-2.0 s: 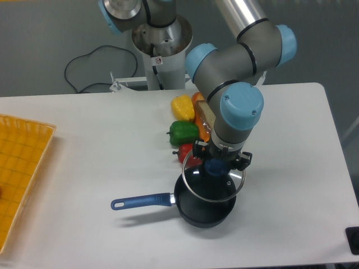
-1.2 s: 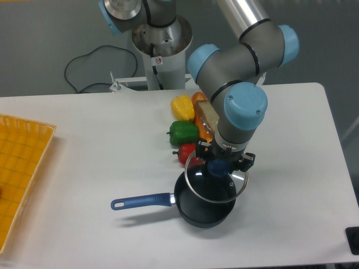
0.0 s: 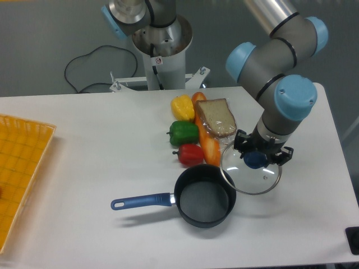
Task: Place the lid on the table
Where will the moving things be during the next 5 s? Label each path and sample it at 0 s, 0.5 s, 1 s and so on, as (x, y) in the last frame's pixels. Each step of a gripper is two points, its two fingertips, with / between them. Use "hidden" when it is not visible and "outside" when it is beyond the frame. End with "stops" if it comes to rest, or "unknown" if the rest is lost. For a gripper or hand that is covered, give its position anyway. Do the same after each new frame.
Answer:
glass lid with blue knob: (251, 167) (274, 159) (278, 162) (279, 166) (278, 169) (281, 173) (280, 173) (276, 171) (274, 169) stops
gripper: (262, 164)/(244, 157) (289, 155)/(271, 148) (292, 158)/(275, 151) (292, 165)/(274, 158) (289, 167)/(272, 159) (293, 171)/(276, 164) (292, 171)/(275, 164) (288, 169)/(271, 162) (286, 167)/(269, 160) stops

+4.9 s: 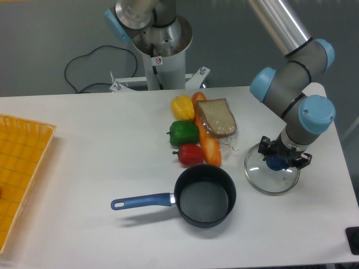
gripper: (284, 166)/(267, 160) (283, 166)/(267, 159) (283, 166)/(267, 159) (283, 166)/(266, 159) (284, 166)/(266, 159) (285, 167)/(265, 158) (285, 167)/(265, 158) (286, 167)/(264, 158) (291, 167)/(263, 156) (294, 167)/(266, 154) (297, 165)/(272, 146)

